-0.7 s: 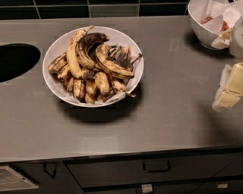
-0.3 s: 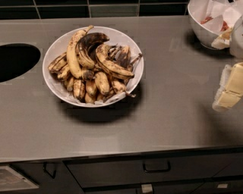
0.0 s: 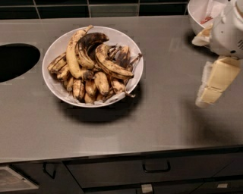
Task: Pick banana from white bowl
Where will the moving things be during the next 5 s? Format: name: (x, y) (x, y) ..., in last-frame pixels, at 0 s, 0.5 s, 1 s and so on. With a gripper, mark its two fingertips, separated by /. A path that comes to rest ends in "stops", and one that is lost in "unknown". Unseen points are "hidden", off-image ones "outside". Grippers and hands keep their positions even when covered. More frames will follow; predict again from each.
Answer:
robot gripper with cream fingers: (200, 105)/(193, 42) (187, 102)/(178, 40) (177, 97)/(167, 37) (162, 91)/(150, 33) (143, 89)/(133, 32) (133, 87)/(125, 34) (128, 86)/(122, 40) (123, 85)/(119, 45) (120, 83)/(118, 50) (119, 83)/(117, 54) (117, 84)/(115, 56)

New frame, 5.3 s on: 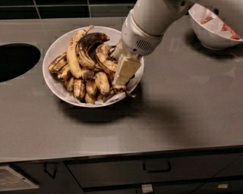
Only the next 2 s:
curved brown-spotted banana: (112, 64) (112, 64) (115, 62) (119, 58) (123, 55)
robot gripper with cream fingers: (117, 84)/(115, 57) (117, 80)/(115, 61) (117, 75)/(115, 58) (118, 70)/(117, 53) (119, 64)/(118, 47)

